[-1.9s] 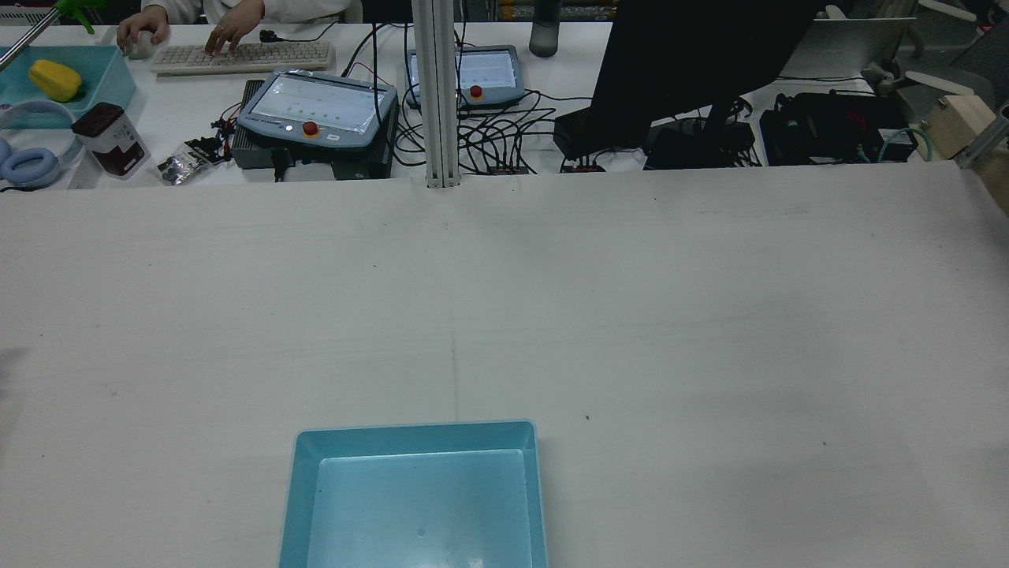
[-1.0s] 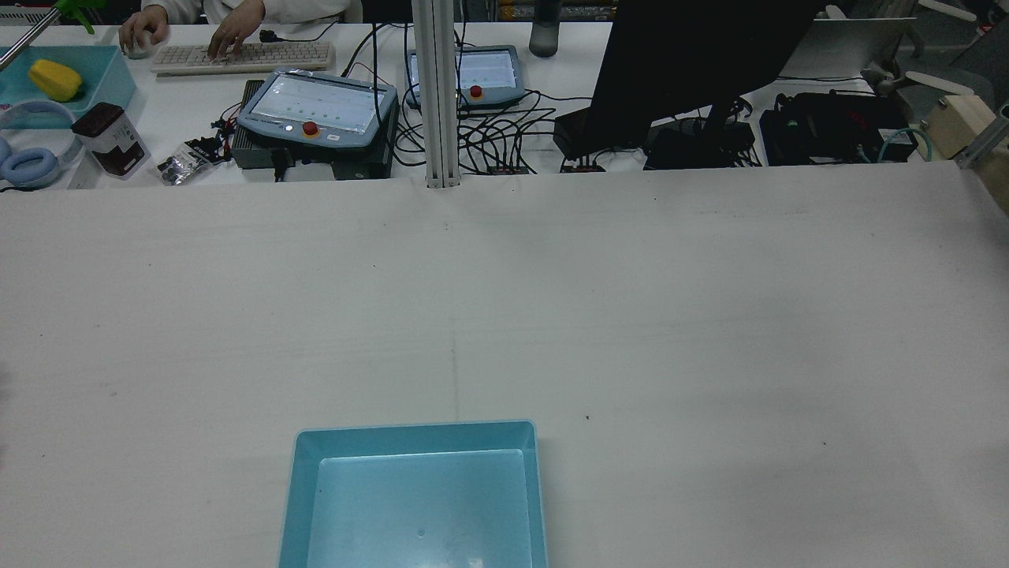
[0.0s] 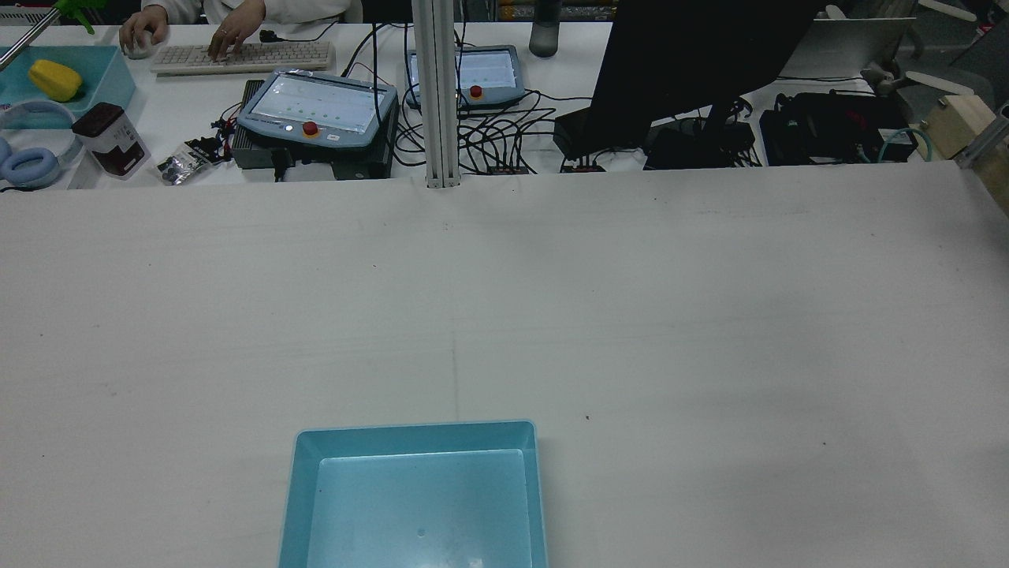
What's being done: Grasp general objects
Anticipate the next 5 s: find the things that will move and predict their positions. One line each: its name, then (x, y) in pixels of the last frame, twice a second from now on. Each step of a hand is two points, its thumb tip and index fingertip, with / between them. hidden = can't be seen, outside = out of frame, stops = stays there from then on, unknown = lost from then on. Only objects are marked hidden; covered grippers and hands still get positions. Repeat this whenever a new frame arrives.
human hand on the right: (211, 43)/(210, 57) (211, 43)/(210, 57) (211, 43)/(210, 57) (211, 43)/(210, 57) (226, 14)/(230, 23) (254, 11)/(261, 18) (276, 14)/(283, 22) (280, 16)/(286, 26) (280, 21)/(287, 27) (269, 21)/(277, 28) (263, 25)/(278, 35)

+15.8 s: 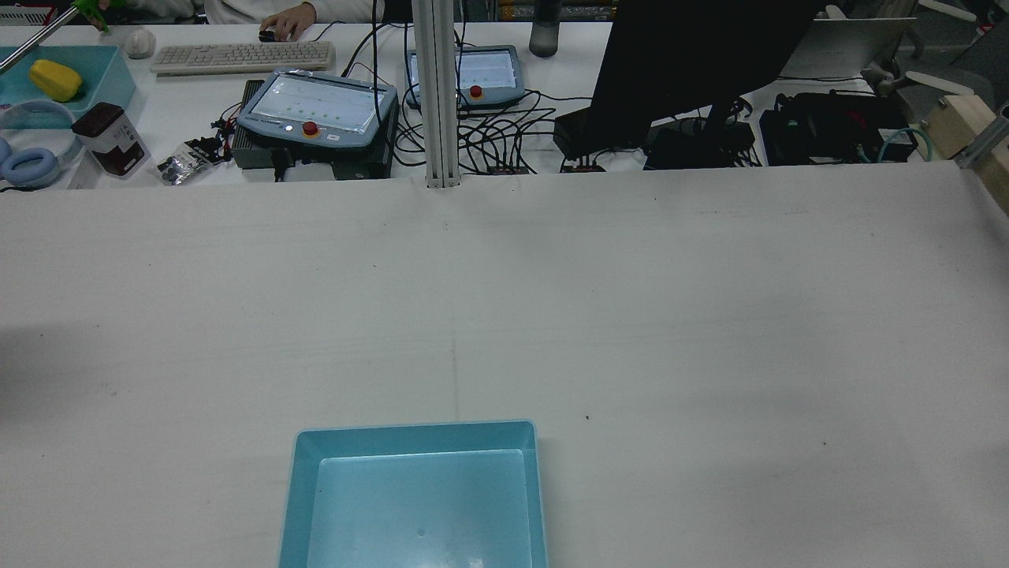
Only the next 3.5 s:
pink dragon fruit: hidden hidden (114, 469) (185, 491) (278, 518) (391, 528) (418, 538) (434, 543)
five-fingered robot hand: outside outside (68, 566)/(177, 448) (133, 566)/(249, 476) (219, 566)/(343, 510) (333, 566)/(449, 522) (362, 566)/(477, 535) (369, 566)/(494, 533)

